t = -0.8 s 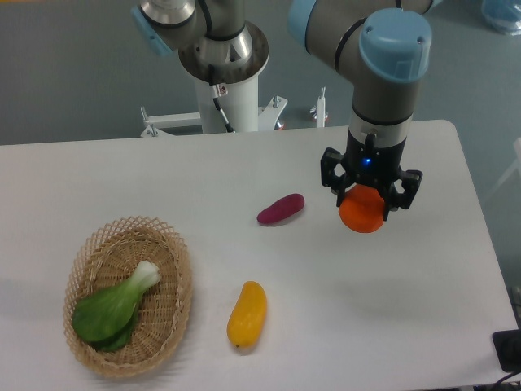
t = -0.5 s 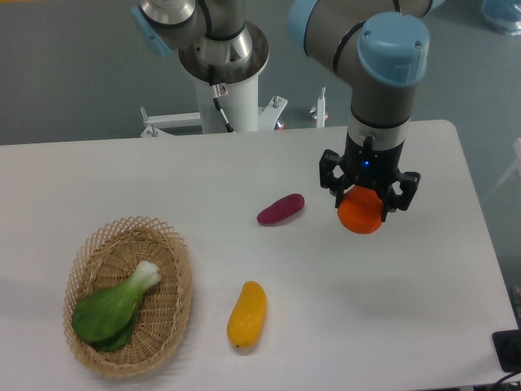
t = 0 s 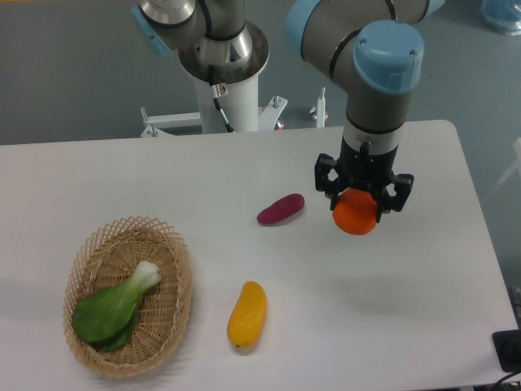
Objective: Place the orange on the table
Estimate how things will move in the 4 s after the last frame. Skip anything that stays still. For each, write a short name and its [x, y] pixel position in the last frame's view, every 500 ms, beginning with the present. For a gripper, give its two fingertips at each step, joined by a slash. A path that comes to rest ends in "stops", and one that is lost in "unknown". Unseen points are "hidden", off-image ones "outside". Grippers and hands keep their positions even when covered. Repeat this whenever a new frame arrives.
orange: [356, 212] [342, 234] [318, 247] [298, 257] [293, 257] [288, 257] stops
gripper: [373, 218]/[337, 208] [357, 240]/[321, 234] [332, 261]/[300, 253] [314, 260]/[283, 251] [304, 261]/[275, 252] [303, 262]/[272, 252] [314, 265]/[272, 252] [366, 265]/[313, 255] [427, 222]/[369, 208]

